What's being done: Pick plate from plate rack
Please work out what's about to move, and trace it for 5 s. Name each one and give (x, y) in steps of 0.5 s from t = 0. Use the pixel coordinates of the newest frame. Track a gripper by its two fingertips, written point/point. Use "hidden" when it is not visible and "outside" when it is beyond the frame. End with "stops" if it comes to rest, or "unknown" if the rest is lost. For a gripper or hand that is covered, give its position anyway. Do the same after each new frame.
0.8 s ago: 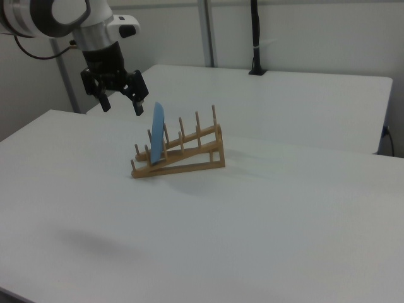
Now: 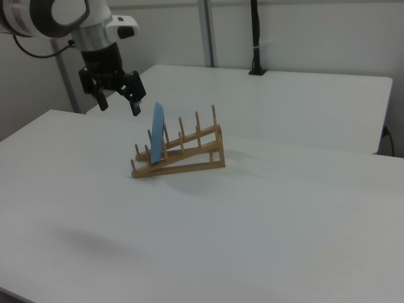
blue plate: (157, 133) (157, 133) (157, 133) (157, 133) (157, 133) (157, 133) (156, 128) (155, 117) (152, 130) (149, 145) (155, 188)
gripper: (137, 114)/(107, 109) (137, 114)/(107, 111) (144, 116)/(110, 117) (164, 101)/(133, 104) (160, 106)/(135, 105) (167, 122)/(148, 122) (162, 121)/(158, 121) (166, 113)/(163, 113) (168, 108)/(165, 108) (171, 135)/(168, 134) (186, 186)/(183, 185)

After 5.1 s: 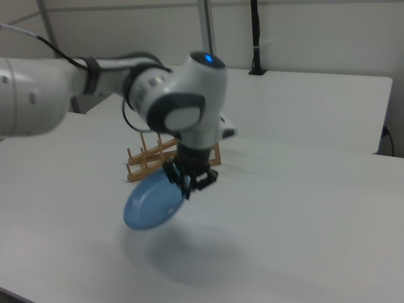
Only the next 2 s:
blue plate: (157, 198) (169, 222) stops
gripper: (189, 198)/(186, 197) (201, 228)/(199, 227) (213, 224)/(198, 219) (192, 144)/(158, 132) (139, 116)/(111, 102)

